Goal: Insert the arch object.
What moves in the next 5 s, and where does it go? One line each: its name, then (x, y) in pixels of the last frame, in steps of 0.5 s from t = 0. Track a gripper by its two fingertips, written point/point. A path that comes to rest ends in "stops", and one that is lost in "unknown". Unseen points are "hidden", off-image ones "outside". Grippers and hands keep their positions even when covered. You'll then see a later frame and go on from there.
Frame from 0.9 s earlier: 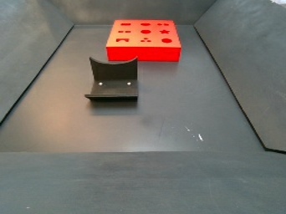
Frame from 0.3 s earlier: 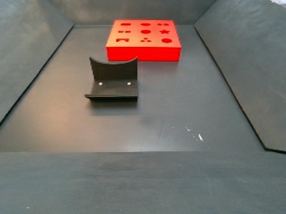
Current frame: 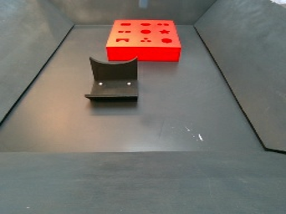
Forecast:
blue arch-shaped peg: (143, 1) (133, 4) (125, 8) (120, 12) (119, 15) (120, 17) (121, 19) (121, 21) (121, 22) (121, 26) (122, 29)
robot gripper: outside outside (129, 4)/(121, 3) (124, 10)/(118, 8) (121, 13)/(118, 11) (121, 15)/(120, 13) (121, 17)/(121, 14) (121, 19)/(121, 17) (120, 20)/(121, 17) (121, 24)/(121, 21) (122, 27)/(122, 25)

